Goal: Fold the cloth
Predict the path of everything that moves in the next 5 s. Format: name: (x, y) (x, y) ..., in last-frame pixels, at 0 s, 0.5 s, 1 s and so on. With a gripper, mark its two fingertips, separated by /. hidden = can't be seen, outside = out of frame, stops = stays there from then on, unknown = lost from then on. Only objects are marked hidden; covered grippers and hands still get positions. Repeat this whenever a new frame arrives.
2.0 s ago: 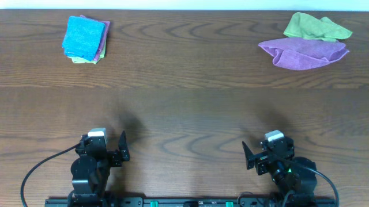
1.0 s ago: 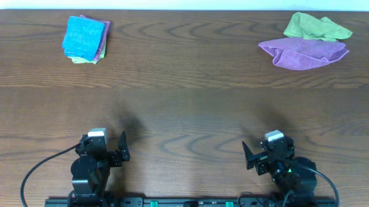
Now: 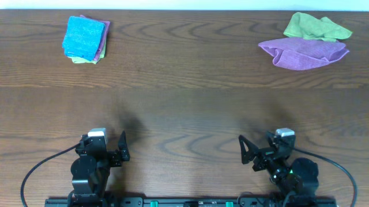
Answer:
purple cloth: (304, 53) (304, 53) (304, 53) (304, 53) (304, 53) (287, 55) (216, 73) (174, 113) (157, 128) stops
robot's right gripper: (241, 137)/(265, 133) (254, 125)/(278, 128) (263, 78)/(288, 87) (278, 51)/(303, 60) (291, 61)/(301, 65) (284, 65)/(284, 65) (204, 52)/(204, 52) (205, 80)/(236, 71) (187, 96)/(187, 96) (168, 112)/(168, 112) (154, 112)/(154, 112)

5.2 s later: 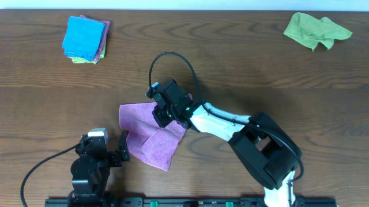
purple cloth: (157, 128) (159, 126) (165, 116) (173, 105) (175, 102) (175, 102) (178, 102) (183, 105) (190, 110) (194, 115) (195, 115)
robot's right gripper: (154, 112)/(154, 112) (162, 105)/(162, 105) (195, 72)/(195, 72) (191, 75)/(191, 75) (158, 118)/(160, 116) (164, 130)/(172, 121) (168, 128)/(168, 128) (189, 119)/(189, 119) (208, 133)/(232, 134) (190, 123)/(212, 123) (209, 129)/(209, 129)

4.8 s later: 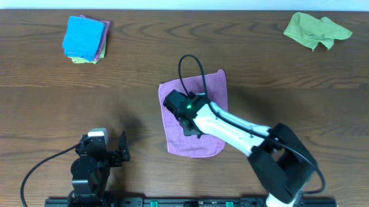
purple cloth: (194, 115) (196, 115) (205, 116) (205, 116) (205, 116) (205, 116) (205, 115) (203, 106) stops
robot's left gripper: (93, 134)/(122, 133) (93, 134)/(122, 133) (93, 134)/(122, 133) (93, 134)/(122, 133) (93, 134)/(122, 133) (93, 134)/(122, 133) (93, 134)/(122, 133) (93, 134)/(122, 133) (93, 134)/(122, 133) (93, 134)/(122, 133) (101, 134)/(128, 133)
robot's right gripper: (196, 128)/(211, 126) (231, 130)/(231, 130) (247, 129)/(271, 137) (256, 130)/(256, 130) (221, 86)/(221, 86) (194, 86)/(194, 86) (189, 91)/(189, 91) (193, 77)/(193, 77) (188, 60)/(188, 60) (225, 105)/(225, 105) (248, 159)/(248, 159)

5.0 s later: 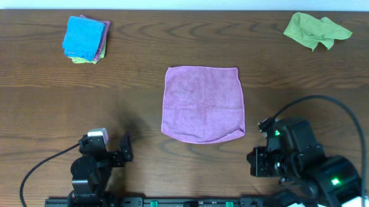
robot's left gripper: (101, 134)/(128, 133) (135, 141)/(148, 138) (138, 134)/(154, 131) (155, 126)/(176, 128) (157, 121)/(177, 125) (164, 124)/(183, 127) (168, 136)/(186, 136) (171, 143)/(187, 142) (175, 143)/(188, 142) (166, 149)/(182, 149) (156, 137)/(175, 138)
robot's right gripper: (248, 159)/(248, 159) (241, 156)/(241, 156) (240, 138)/(240, 138) (245, 137)/(269, 138) (242, 162)/(267, 153) (241, 164)/(265, 154) stops

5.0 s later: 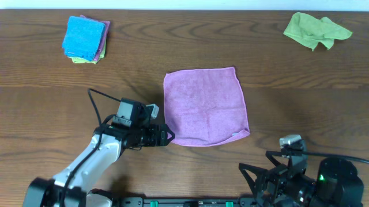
robot's left gripper: (156, 137)/(175, 138) (164, 135)/(182, 136) (173, 139)/(189, 141) (173, 147)/(184, 147) (174, 149)/(181, 149) (174, 147)/(182, 147) (175, 147)/(176, 147) (173, 150)/(174, 150) (172, 148)/(172, 148) stops
robot's right gripper: (240, 166)/(265, 154) (240, 166)/(265, 154) (240, 165)/(265, 154) (240, 166)/(265, 154) (240, 166)/(265, 154) (240, 166)/(264, 154) (240, 166)/(264, 154) (231, 142)/(249, 146) (236, 129)/(246, 142) (236, 128)/(245, 142) (233, 135)/(240, 145)

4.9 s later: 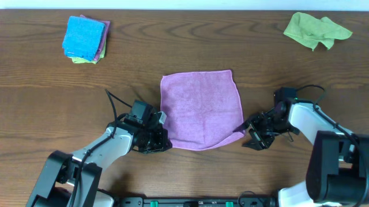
purple cloth: (202, 110) (202, 110) (202, 110) (202, 110) (202, 111) (202, 112) (200, 105) (198, 103) (201, 113) (201, 119) (202, 126)
robot's left gripper: (171, 147)/(171, 147) (171, 147)/(171, 147) (170, 147)/(171, 147) (170, 147)/(171, 147) (170, 148)/(170, 148) (172, 148)/(173, 148) (171, 128)/(171, 128) (163, 133)/(164, 133) (162, 143)/(162, 143) (159, 150)/(159, 150) (155, 153)/(156, 153)
robot's right gripper: (235, 132)/(242, 145) (235, 140)/(238, 144) (235, 137)/(242, 147) (236, 138)/(240, 143) (238, 143)/(238, 143) (241, 145)/(241, 145) (236, 132)/(236, 132) (235, 121)/(235, 121) (241, 134)/(241, 134) (243, 139)/(243, 139) (247, 138)/(247, 138)

